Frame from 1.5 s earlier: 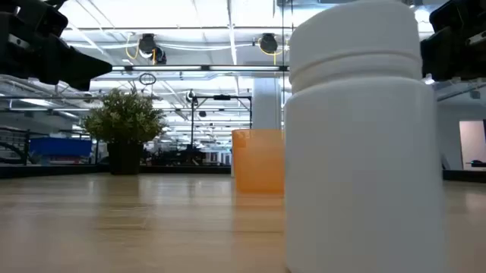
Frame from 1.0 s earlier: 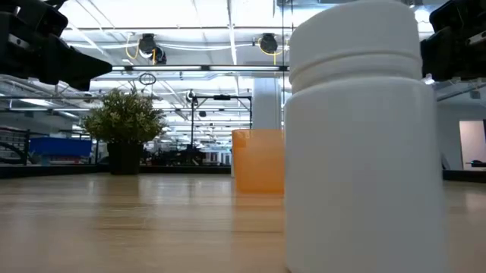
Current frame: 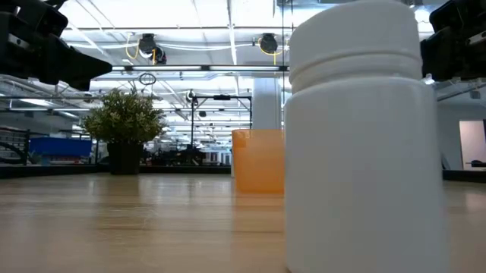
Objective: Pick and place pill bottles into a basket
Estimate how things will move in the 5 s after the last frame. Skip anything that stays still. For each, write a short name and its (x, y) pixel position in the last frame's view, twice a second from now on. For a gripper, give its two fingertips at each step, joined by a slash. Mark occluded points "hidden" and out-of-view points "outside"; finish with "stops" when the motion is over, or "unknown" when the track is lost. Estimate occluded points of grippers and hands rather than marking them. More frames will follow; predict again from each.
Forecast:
robot's right gripper: (389, 68)/(389, 68) (389, 68)/(389, 68) (389, 67)/(389, 67) (387, 37)/(387, 37) (363, 75)/(363, 75) (303, 98)/(303, 98) (263, 102)/(272, 105) (248, 135)/(266, 138) (254, 141)/(272, 143) (254, 146)/(272, 148) (252, 156)/(269, 158)

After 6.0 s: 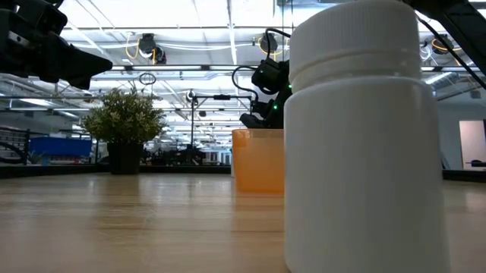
orange plastic basket: (290, 161) (290, 161) (290, 161) (290, 161) (290, 161) (290, 161) (297, 159) (305, 156) (314, 160) stops
white pill bottle: hidden hidden (273, 108) (271, 85) hidden hidden hidden hidden hidden hidden hidden
robot's right gripper: (256, 153)/(264, 154) (257, 149)/(265, 150) (268, 110)/(276, 111) (269, 69)/(277, 72) (289, 98)/(299, 102) (292, 123)/(301, 129) (293, 143)/(303, 148) (295, 144)/(305, 149) (288, 140)/(300, 147) (275, 107)/(286, 116) (259, 104)/(271, 112)

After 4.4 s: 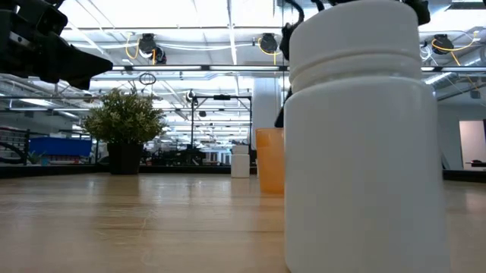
white pill bottle: (267, 162) (267, 162) (267, 162) (267, 162) hidden hidden (278, 112) (281, 102) hidden hidden hidden
robot's right gripper: (277, 120)/(288, 129) (258, 99)/(270, 108) (265, 109)/(277, 116) (261, 143)/(274, 144) (261, 151)/(272, 152) (266, 146)/(273, 146) (278, 89)/(284, 92) (275, 110)/(281, 113) (273, 136)/(279, 137) (272, 147)/(279, 149) (269, 142)/(279, 146)

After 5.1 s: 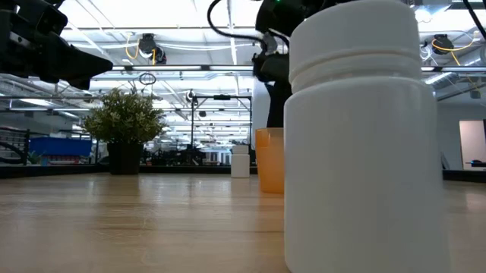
robot's left gripper: (112, 67)/(111, 66) (112, 66)/(111, 65) (112, 66)/(111, 65) (112, 66)/(111, 65) (112, 37)/(111, 35) outside (94, 4)/outside outside outside outside (365, 109)/(442, 28)
robot's right gripper: (269, 135)/(278, 140) (294, 88)/(295, 91) (355, 80)/(355, 80) (398, 53)/(398, 53) stops

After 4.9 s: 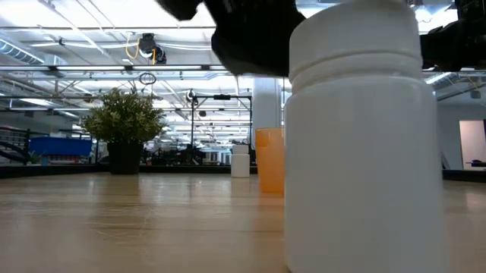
white pill bottle: (363, 148) (358, 149) (344, 149) (326, 66) (308, 10) (294, 60) (284, 106) (283, 133) hidden hidden hidden
robot's left gripper: (366, 77)/outside (363, 108)/(418, 42) (368, 102)/(394, 68) (359, 25)/outside outside (300, 55)/(308, 47) (292, 99)/(300, 91) (288, 114)/(296, 106) (296, 126)/(298, 125) (313, 100)/(314, 98) (270, 123)/(268, 117)

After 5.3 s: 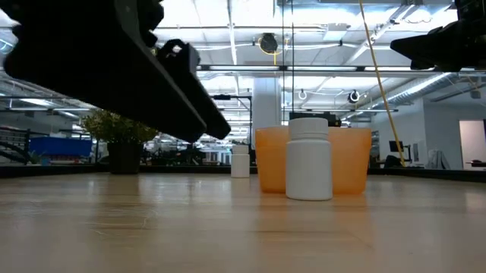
white pill bottle: (240, 162) (240, 162) (240, 162) (240, 162) (240, 162) (240, 162) (240, 162) (244, 162) (249, 162) stops
robot's left gripper: (229, 132)/(205, 134) (176, 176)/(164, 193) (199, 98)/(199, 91) (210, 111)/(215, 105) (235, 132)/(241, 129) (236, 137)/(241, 133) (234, 137)/(240, 134) (232, 144)/(238, 142) (242, 157)/(249, 156) (255, 150)/(262, 148) (257, 154)/(264, 153)

